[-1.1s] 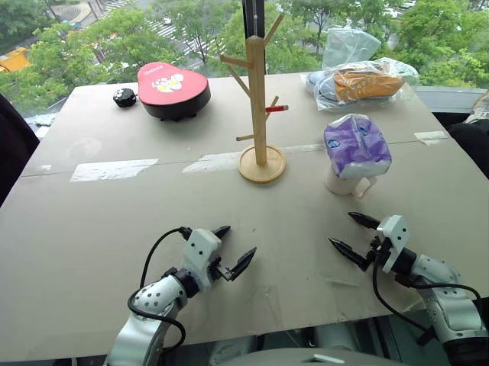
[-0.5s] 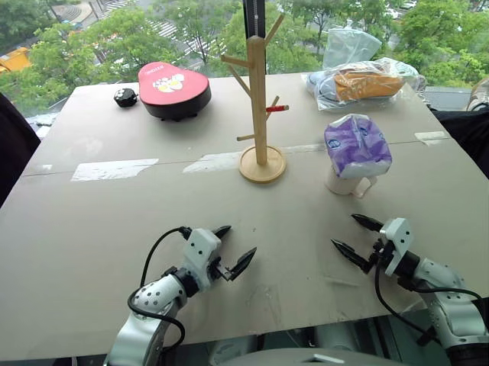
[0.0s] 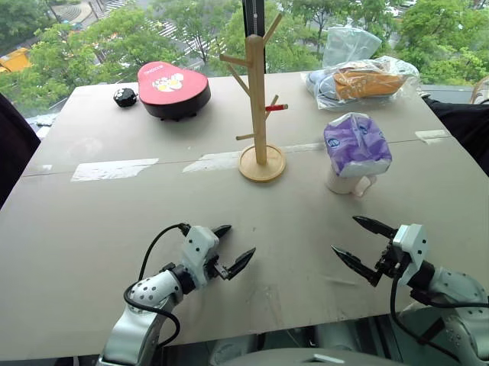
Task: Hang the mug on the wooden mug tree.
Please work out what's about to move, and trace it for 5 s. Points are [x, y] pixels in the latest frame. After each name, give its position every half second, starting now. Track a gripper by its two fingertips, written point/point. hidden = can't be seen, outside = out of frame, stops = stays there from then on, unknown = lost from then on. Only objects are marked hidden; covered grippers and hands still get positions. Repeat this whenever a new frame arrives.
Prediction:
purple tissue pack: [358, 146] [358, 145] [358, 144] [354, 142] [364, 132] [396, 126] [444, 172] [455, 188] stops
pale pink mug: [351, 169] [351, 169] [351, 169] [351, 169] [351, 169] [351, 169] [351, 169] [352, 171] [353, 181] [354, 192] [336, 168]
left gripper: [231, 226]/[256, 247] [246, 212]/[267, 239] [257, 196]/[278, 227] [262, 190]/[283, 223] [263, 181]/[284, 216] [271, 163]/[294, 200] [296, 154]/[319, 196] [299, 166]/[318, 208] [294, 173]/[313, 214] [290, 181]/[307, 219] [274, 173]/[297, 205]
right gripper: [352, 217]/[332, 246] [359, 182]/[335, 211] [362, 157]/[336, 184] [356, 153]/[343, 165] [370, 146]/[352, 154] [401, 138]/[388, 147] [442, 170]/[428, 178] [449, 156]/[413, 172] [415, 173]/[393, 185] [381, 190]/[373, 197] [353, 163]/[349, 168]

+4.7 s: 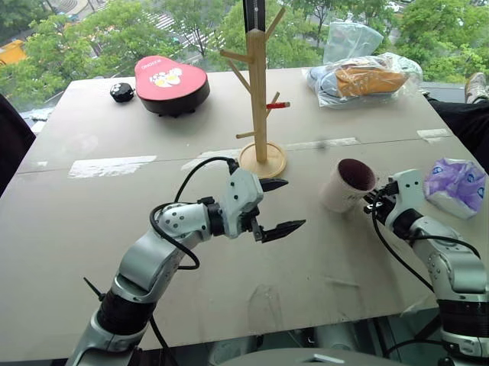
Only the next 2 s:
pale pink mug: [348, 186] [328, 157] [308, 127] [289, 127] [272, 130]
left gripper: [289, 182]/[306, 220] [264, 167]/[291, 195] [238, 151]/[277, 169] [235, 151]/[274, 166] [233, 151]/[272, 167]
right gripper: [369, 193]/[364, 197] [342, 143]/[339, 148] [314, 92]/[313, 98] [291, 88]/[293, 97] [298, 65]/[294, 104]

